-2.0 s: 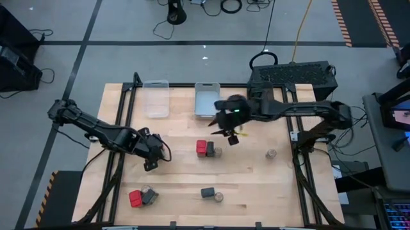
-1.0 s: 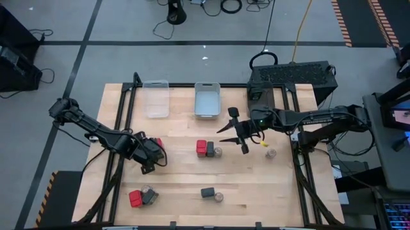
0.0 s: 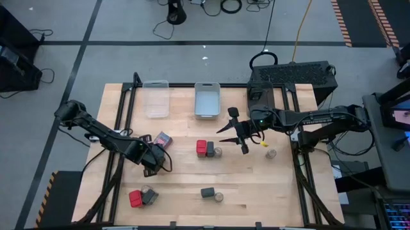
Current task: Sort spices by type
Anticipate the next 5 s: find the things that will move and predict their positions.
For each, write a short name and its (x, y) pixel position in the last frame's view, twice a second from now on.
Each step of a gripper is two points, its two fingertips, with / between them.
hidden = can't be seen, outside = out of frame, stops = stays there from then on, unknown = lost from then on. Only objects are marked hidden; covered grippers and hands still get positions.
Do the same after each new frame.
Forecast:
dark gray spice tin: hidden hidden hidden (187, 144) (189, 139) (189, 135) (188, 132) (209, 115) (238, 97) (252, 92) (254, 102)
robot's left gripper: (154, 152)/(155, 160) (155, 153)/(155, 159) (171, 147)/(171, 154) (180, 138)/(180, 145) (183, 134)/(183, 141) (183, 131)/(183, 138) (183, 130)/(184, 139) (172, 121)/(175, 133) (167, 120)/(171, 131) stops
robot's right gripper: (219, 140)/(217, 133) (218, 141)/(216, 134) (205, 142)/(203, 135) (193, 147)/(189, 134) (184, 143)/(183, 130) (183, 137)/(183, 129) (185, 135)/(184, 131) (206, 118)/(206, 114) (243, 89)/(245, 86) (250, 90)/(252, 87) (250, 96)/(251, 93)

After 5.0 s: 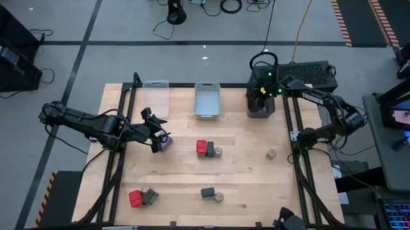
robot's right gripper: (250, 96)/(251, 93) (250, 95)/(251, 92) (250, 96)/(251, 92) (249, 96)/(251, 91) (249, 92)/(251, 87) (264, 85)/(266, 84) (268, 95)/(268, 94) (267, 98)/(267, 98) (264, 96)/(264, 96) (265, 94)/(265, 94) (244, 94)/(244, 94)

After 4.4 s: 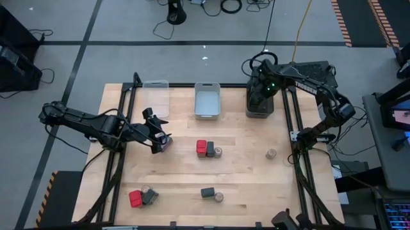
red spice tin: (163, 142) (163, 142) (163, 142) (163, 142) (163, 142) (163, 142) (163, 142) (162, 142) (162, 141) (164, 135) (164, 134)
robot's left gripper: (169, 122)/(172, 134) (170, 126)/(172, 138) (162, 132)/(166, 142) (155, 124)/(161, 132) (139, 123)/(147, 130) (145, 128)/(151, 136) (148, 131)/(153, 139) (148, 131)/(153, 139) (148, 131)/(154, 140) (151, 127)/(157, 135) (153, 124)/(159, 132)
robot's right gripper: (264, 95)/(264, 95) (251, 89)/(251, 89) (228, 111)/(228, 111) (195, 124)/(195, 124) (167, 130)/(167, 130) (163, 132)/(163, 132) (165, 132)/(165, 132) (165, 134)/(165, 134) (167, 133)/(167, 133) (171, 133)/(171, 133) (171, 132)/(171, 132)

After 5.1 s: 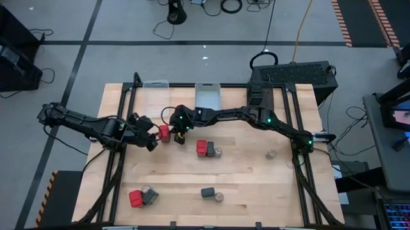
dark gray spice tin: (149, 197) (149, 197) (149, 197) (149, 197) (149, 197) hidden hidden hidden (158, 187) (175, 160) (193, 134)
robot's left gripper: (153, 124)/(159, 133) (156, 131)/(160, 140) (161, 155)/(161, 164) (157, 176)/(159, 186) (149, 188)/(154, 198) (145, 191)/(152, 200) (146, 191)/(153, 200) (148, 192)/(152, 199) (152, 187)/(154, 192) (171, 152)/(172, 158) (189, 125)/(189, 131)
robot's right gripper: (170, 131)/(170, 131) (173, 123)/(173, 123) (184, 133)/(184, 133) (195, 150)/(195, 150) (204, 160)/(204, 160) (204, 162)/(204, 162) (203, 162)/(203, 162) (203, 161)/(203, 161) (205, 161)/(205, 161) (224, 153)/(224, 153) (219, 125)/(219, 124)

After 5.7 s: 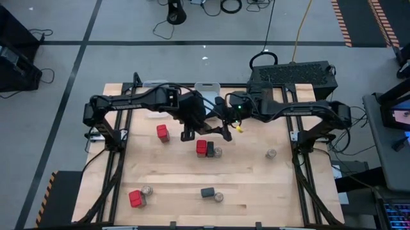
dark gray spice tin: (204, 128) (205, 127) (209, 120) (214, 113) (218, 105) (244, 95) (250, 98) (251, 101) (252, 103) stops
robot's left gripper: (199, 123)/(199, 129) (200, 121)/(200, 127) (201, 119)/(201, 125) (201, 117)/(202, 125) (191, 101)/(193, 114) (184, 104)/(186, 116) stops
robot's right gripper: (205, 131)/(203, 118) (202, 125)/(202, 115) (202, 123)/(202, 115) (202, 119)/(202, 115) (216, 104)/(217, 100) (244, 92)/(246, 88) (250, 97)/(251, 94) (251, 101)/(252, 97) (250, 103)/(251, 100) (249, 105)/(251, 99) (250, 103)/(252, 97)

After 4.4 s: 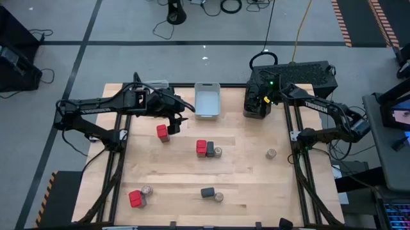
robot's right gripper: (249, 105)/(251, 99) (250, 104)/(252, 98) (254, 101)/(256, 97) (251, 99)/(251, 99) (251, 100)/(251, 100) (252, 101)/(252, 101) (261, 103)/(261, 103) (264, 105)/(264, 105) (262, 106)/(262, 106) (258, 101)/(258, 101) (261, 101)/(261, 101)

